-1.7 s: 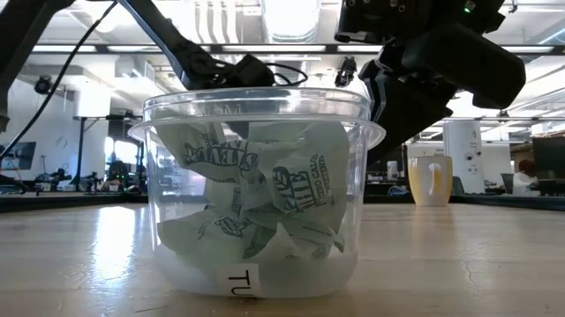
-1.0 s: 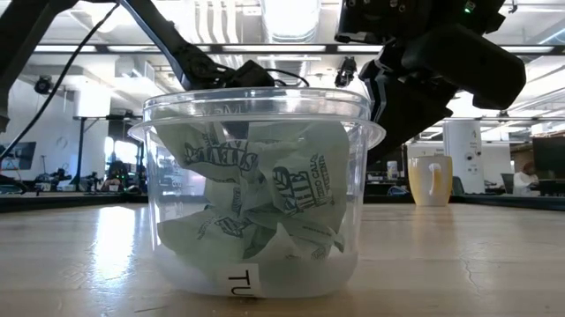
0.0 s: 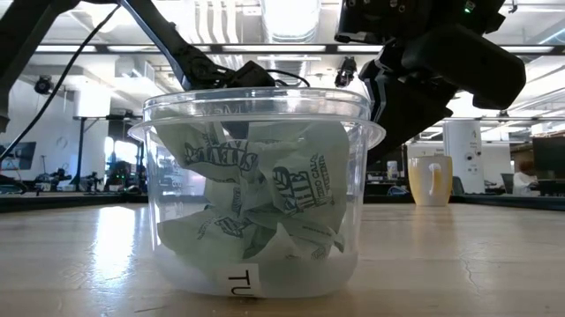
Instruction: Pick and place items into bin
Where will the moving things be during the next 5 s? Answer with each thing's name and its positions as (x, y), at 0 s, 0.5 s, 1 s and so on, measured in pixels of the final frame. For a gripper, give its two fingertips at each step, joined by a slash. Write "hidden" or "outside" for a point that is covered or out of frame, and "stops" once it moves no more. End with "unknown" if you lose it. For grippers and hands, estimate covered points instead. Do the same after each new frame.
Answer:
robot's left gripper: (291, 171)/(292, 169) (296, 151)/(296, 148) (278, 77)/(270, 69) (192, 50)/(176, 44) (165, 42)/(152, 37) (169, 51)/(157, 47) (175, 54)/(163, 50) (180, 60)/(168, 56) stops
robot's right gripper: (362, 161)/(360, 159) (366, 166)/(364, 163) (363, 165)/(361, 163) (310, 151)/(309, 149) (298, 185)/(298, 184) (305, 194)/(307, 190) (314, 207)/(318, 201) (308, 212)/(310, 206) (296, 224)/(299, 218) (299, 220)/(299, 218) (299, 201)/(299, 201)

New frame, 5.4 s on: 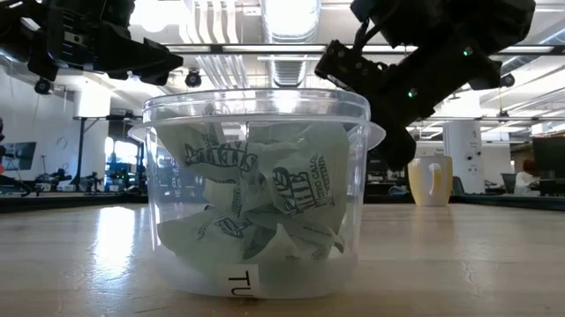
robot's left gripper: (180, 60)/(168, 56) (180, 61)/(167, 58) (180, 61)/(168, 57) (180, 62)/(168, 58) (180, 62)/(168, 58) (179, 63)/(167, 59) (179, 63)/(167, 60) (179, 65)/(167, 61) (179, 65)/(167, 61) (179, 66)/(166, 62) (180, 74)/(167, 71)
robot's right gripper: (296, 175)/(296, 175) (294, 185)/(296, 180) (282, 195)/(285, 186) (285, 207)/(288, 197) (290, 218)/(293, 209) (298, 218)/(298, 218) (295, 194)/(295, 194) (293, 146)/(293, 146) (307, 122)/(307, 122) (331, 157)/(329, 157) (343, 184)/(334, 182)

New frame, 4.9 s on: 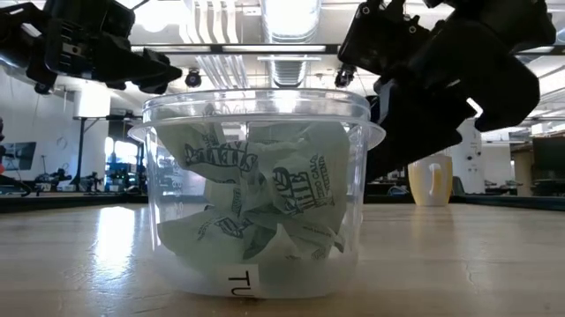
green sweetener packet: hidden hidden hidden hidden hidden hidden hidden (283, 33) (229, 55) (216, 81) (231, 110)
robot's left gripper: (178, 71)/(166, 68) (191, 88)/(179, 85) (197, 93)/(185, 90) stops
robot's right gripper: (343, 185)/(334, 183) (336, 183)/(327, 182) (331, 187)/(326, 187) (325, 227)/(322, 219) (329, 222)/(328, 222) (323, 179)/(323, 179) (322, 24)/(322, 24) (269, 7)/(269, 8) (227, 87)/(227, 87) (240, 96)/(233, 102) (259, 28)/(240, 50)

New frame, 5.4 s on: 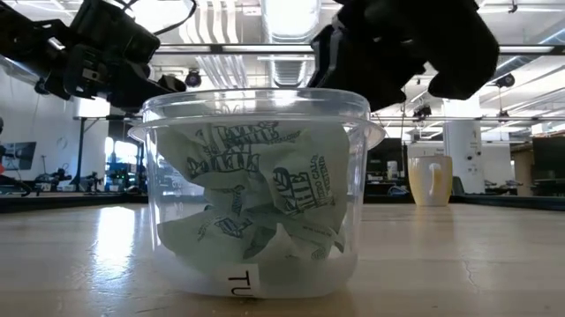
green sweetener packet: hidden hidden hidden hidden hidden hidden hidden hidden hidden (308, 21) (290, 40)
robot's left gripper: (193, 104)/(181, 101) (190, 84)/(178, 81) (175, 67)/(162, 63) (176, 72)/(163, 69) (176, 72)/(164, 68) (176, 72)/(163, 68) stops
robot's right gripper: (295, 134)/(291, 130) (265, 176)/(267, 175) (275, 198)/(279, 196) (270, 197)/(275, 199) (266, 203)/(271, 204) (267, 221)/(269, 221) (271, 216)/(271, 216) (271, 177)/(271, 178) (285, 92)/(283, 94) outside/(301, 6) (278, 31)/(273, 37)

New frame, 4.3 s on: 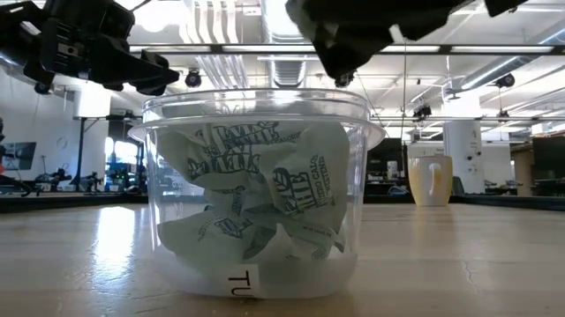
green sweetener packet: (314, 18) (294, 29) (285, 71) (288, 93) (292, 110) (296, 123) stops
robot's left gripper: (176, 75)/(163, 71) (175, 75)/(163, 72) (176, 82)/(163, 79) (181, 93)/(168, 90) (167, 99)/(144, 94) (182, 120)/(158, 117) (205, 146)/(179, 154) (231, 175)/(207, 183) (240, 212)/(215, 221) (241, 229)/(217, 237) (227, 235)/(222, 237)
robot's right gripper: (303, 22)/(299, 27) (279, 18)/(274, 24) (281, 22)/(268, 38) outside (317, 65)/(299, 83) (346, 126)/(337, 129) (368, 129)/(361, 131) stops

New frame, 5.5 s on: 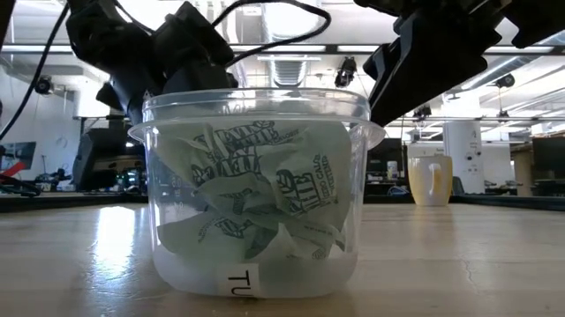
robot's left gripper: (228, 218)/(228, 218) (245, 126)/(245, 127) (281, 106)/(281, 106) (303, 154)/(303, 154) (300, 165)/(300, 165) (298, 166)/(299, 166) (303, 148)/(304, 147) (286, 83)/(286, 79) (244, 52)/(241, 47) (223, 57)/(220, 52) (202, 61)/(197, 53)
robot's right gripper: (368, 126)/(361, 128) (372, 133)/(364, 135) (373, 136)/(365, 137) (373, 136)/(366, 138) (375, 139)/(367, 140) (374, 138)/(367, 140) (375, 139)/(367, 140) (368, 130)/(361, 133) (312, 34)/(309, 35) (345, 24)/(343, 28) (404, 26)/(401, 31)

